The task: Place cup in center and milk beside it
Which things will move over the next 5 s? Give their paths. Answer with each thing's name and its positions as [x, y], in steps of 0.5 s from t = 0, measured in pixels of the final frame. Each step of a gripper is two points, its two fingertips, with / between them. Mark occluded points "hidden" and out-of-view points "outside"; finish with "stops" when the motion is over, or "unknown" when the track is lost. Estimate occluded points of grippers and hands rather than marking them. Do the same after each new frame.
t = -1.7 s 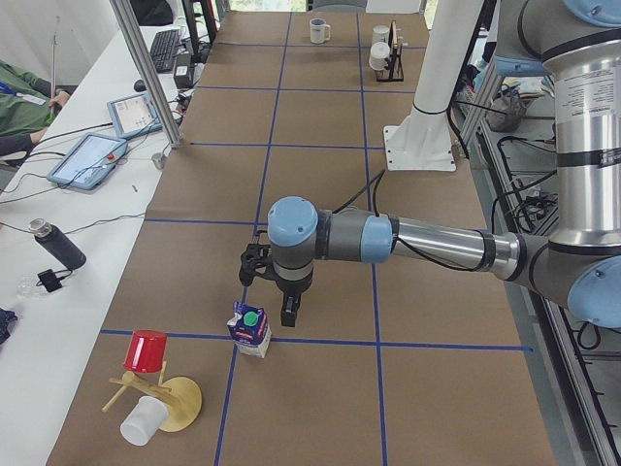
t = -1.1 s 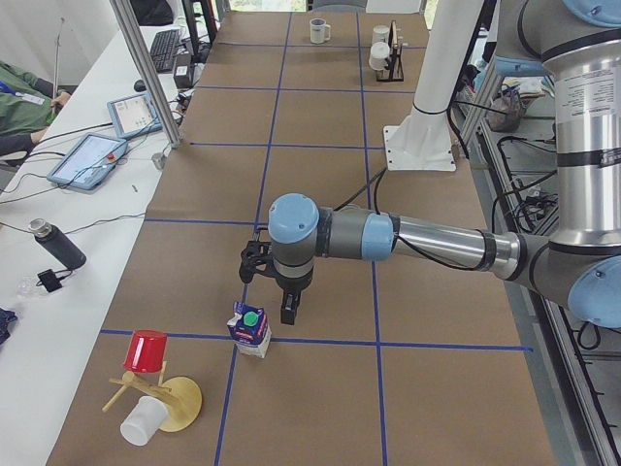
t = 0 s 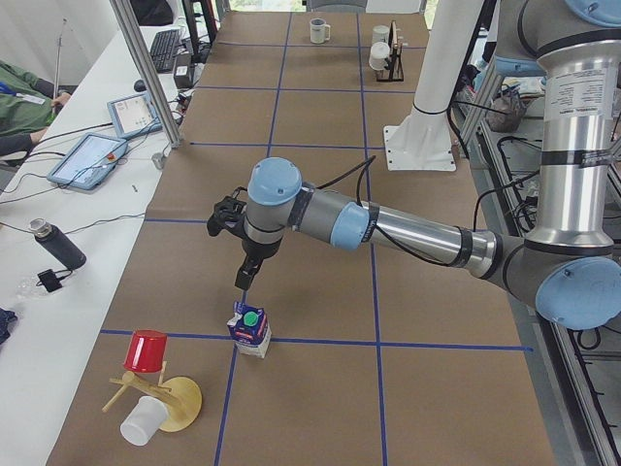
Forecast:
white mug: [319, 31] [319, 31] [319, 31] [319, 31] [319, 31] [319, 31] [306, 29] [290, 41] [279, 64] [291, 95] [304, 122]
robot's right gripper: [304, 9]/outside [307, 20]/[304, 11] [317, 26]/[313, 16] [321, 29]/[317, 20] [322, 34]/[319, 27] [322, 36]/[321, 35] [313, 34]/[312, 34] [291, 35]/[290, 35] [280, 67]/[280, 67] [293, 104]/[292, 103] [310, 132]/[309, 132]

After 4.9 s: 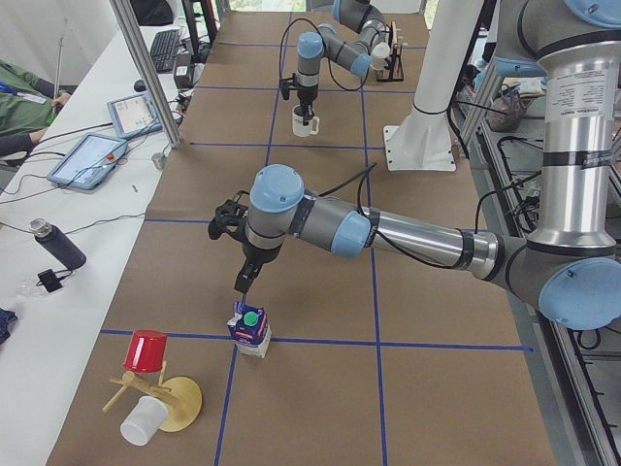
white mug: [304, 121] [307, 127] [311, 133] stops
robot's left gripper: [244, 288]/[262, 258] [245, 290]/[261, 259] [245, 290]/[261, 259] [245, 291]/[262, 260] [243, 287]/[260, 256] [237, 277]/[255, 248] [239, 281]/[258, 252] [234, 297]/[255, 267] [216, 330]/[237, 299] [213, 335]/[231, 302] [235, 328]/[249, 296]
robot's right gripper: [307, 129]/[307, 129] [314, 140]/[314, 139] [314, 144]/[313, 141] [303, 130]/[299, 118] [272, 81]/[268, 73] [275, 42]/[269, 32] [303, 18]/[298, 8] [327, 16]/[325, 6] stops

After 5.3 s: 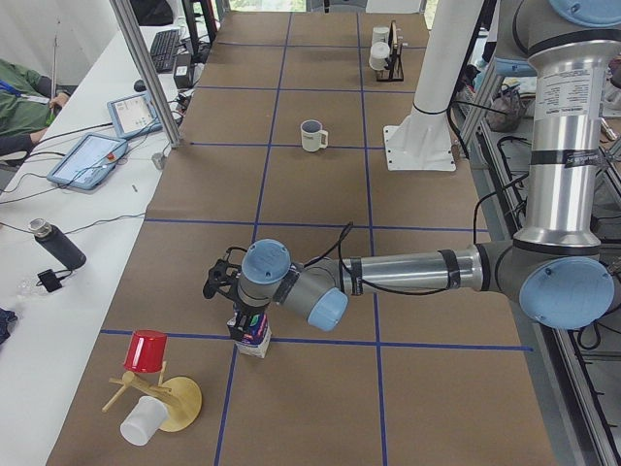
blue and white milk carton: [250, 330] [250, 330] [250, 330] [254, 311] [261, 272] [268, 233] [279, 192] [295, 157] [309, 143] stops
robot's left gripper: [238, 333]/[252, 301] [240, 335]/[254, 304] [242, 333]/[254, 309] [243, 328]/[252, 310] [245, 293]/[252, 276] [253, 244]/[257, 229] [276, 186]/[277, 174] [298, 143]/[298, 134] [305, 136]/[305, 128] stops

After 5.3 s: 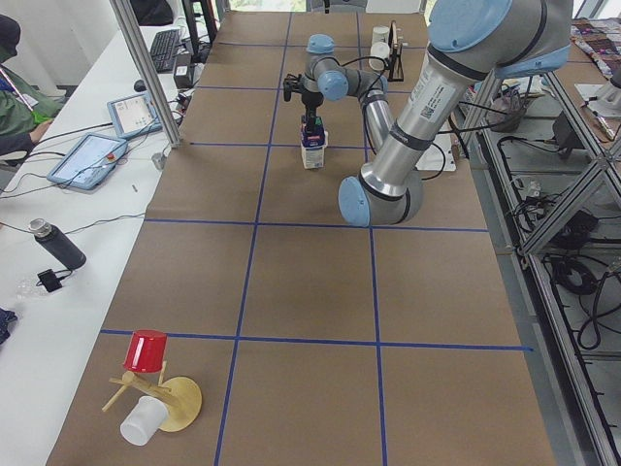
robot's left gripper: [308, 136]/[308, 120] [304, 130]/[306, 113] [284, 149]/[293, 134] [256, 202]/[269, 183] [244, 285]/[261, 260] [264, 324]/[277, 294] [263, 334]/[274, 301] [257, 325]/[270, 293] [263, 333]/[276, 301] stops

